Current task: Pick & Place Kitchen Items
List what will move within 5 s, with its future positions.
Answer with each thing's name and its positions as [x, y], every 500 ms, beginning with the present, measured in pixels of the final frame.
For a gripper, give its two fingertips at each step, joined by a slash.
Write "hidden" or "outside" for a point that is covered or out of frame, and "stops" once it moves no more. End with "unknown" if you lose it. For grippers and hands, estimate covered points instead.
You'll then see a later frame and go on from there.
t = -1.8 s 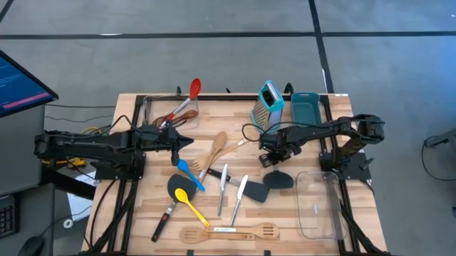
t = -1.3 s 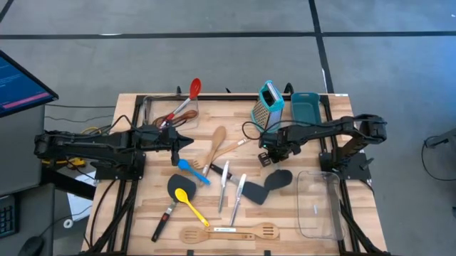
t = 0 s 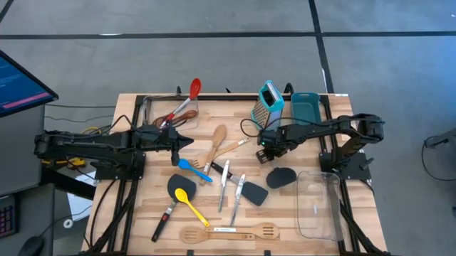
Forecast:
robot's right gripper: [267, 156]/[272, 154] [263, 152]/[267, 150] [266, 158]/[272, 155] [267, 158]/[273, 155] [266, 160]/[271, 157] [263, 164]/[268, 161] [263, 160]/[267, 156] [269, 159]/[271, 157] [278, 158]/[278, 158] [270, 156]/[270, 156] [269, 159]/[269, 158]

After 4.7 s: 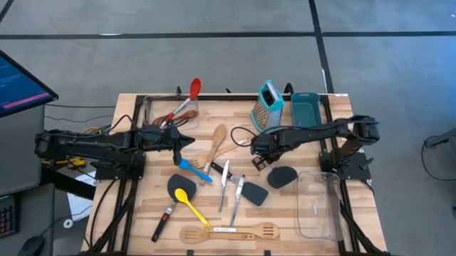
round black spatula: [274, 162] [274, 162] [274, 162] [274, 162] [274, 162] [274, 162] [272, 161] [268, 159] [269, 161] [291, 179] [307, 191]
robot's right gripper: [267, 158]/[267, 158] [269, 160]/[272, 158] [265, 159]/[273, 154] [267, 160]/[274, 156] [266, 163]/[272, 159] [267, 159]/[269, 157] [265, 160]/[267, 159] [252, 147]/[254, 145] [262, 155]/[264, 153] [287, 174]/[290, 173] [303, 184]/[306, 184]

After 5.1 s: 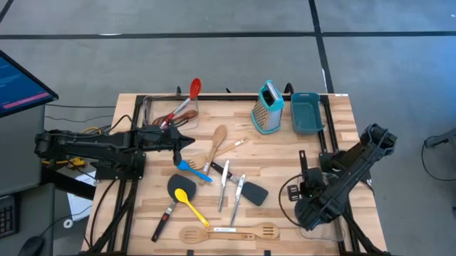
round black spatula: [308, 190] [317, 194] [315, 195] [313, 197] stops
robot's left gripper: [195, 140]/[195, 140] [195, 140]/[195, 140] [195, 140]/[195, 140] [195, 140]/[195, 140] [195, 140]/[195, 140] [195, 140]/[195, 140] [195, 140]/[195, 140] [195, 140]/[195, 140] [196, 145]/[196, 145] [199, 162]/[199, 162] [205, 168]/[205, 168]
robot's right gripper: [305, 183]/[307, 183] [312, 188]/[315, 187] [310, 189]/[313, 188] [310, 196]/[317, 192] [302, 195]/[309, 189] [263, 172]/[264, 170] [248, 160]/[248, 159] [234, 177]/[234, 176] [230, 174]/[230, 174] [232, 165]/[232, 165] [234, 164]/[234, 164]

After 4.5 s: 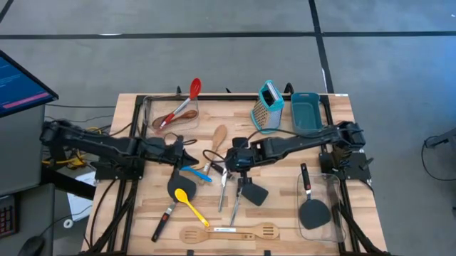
robot's left gripper: [199, 162]/[199, 162] [205, 168]/[205, 168] [204, 172]/[204, 173] stops
robot's right gripper: [232, 165]/[232, 165] [234, 164]/[234, 164] [234, 160]/[234, 160] [235, 163]/[235, 163] [236, 160]/[236, 160] [235, 158]/[236, 158] [231, 156]/[234, 156] [231, 158]/[235, 157] [227, 160]/[230, 159] [225, 161]/[228, 160] [225, 164]/[228, 163]

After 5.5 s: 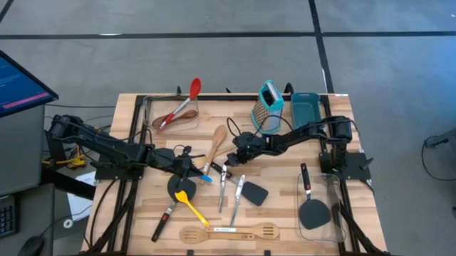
silver table knife: [223, 186] [223, 186] [226, 182] [228, 178] [230, 174] [229, 174] stops
robot's left gripper: [203, 175]/[203, 175] [203, 175]/[203, 175] [203, 175]/[203, 175] [203, 175]/[203, 175] [205, 173]/[205, 173] [216, 178]/[216, 178] [224, 176]/[224, 178] [224, 177]/[226, 184] [227, 171]/[229, 178] [227, 173]/[229, 179] [231, 177]/[232, 181]
robot's right gripper: [224, 164]/[227, 163] [221, 165]/[224, 164] [222, 165]/[223, 165] [221, 163]/[221, 163] [219, 152]/[219, 152] [217, 151]/[217, 151] stops

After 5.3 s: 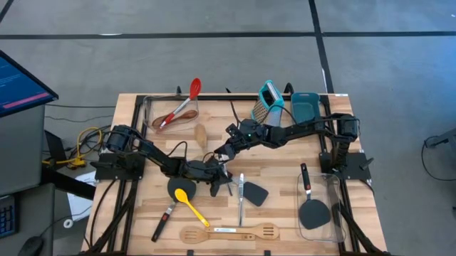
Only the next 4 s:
silver table knife: [225, 173] [225, 175] [221, 174] [214, 169] [213, 161] [214, 154] [219, 143] stops
robot's left gripper: [231, 180]/[231, 180] [231, 184]/[231, 184] [229, 188]/[229, 188] [219, 182]/[219, 182] [219, 167]/[219, 167] [223, 162]/[223, 162] [227, 148]/[227, 148] stops
robot's right gripper: [214, 150]/[214, 150] [213, 154]/[213, 154] [214, 146]/[215, 145] [227, 129]/[227, 128] [245, 142]/[245, 142] [252, 143]/[252, 143] [245, 146]/[245, 146] [231, 148]/[231, 141] [222, 160]/[221, 148]

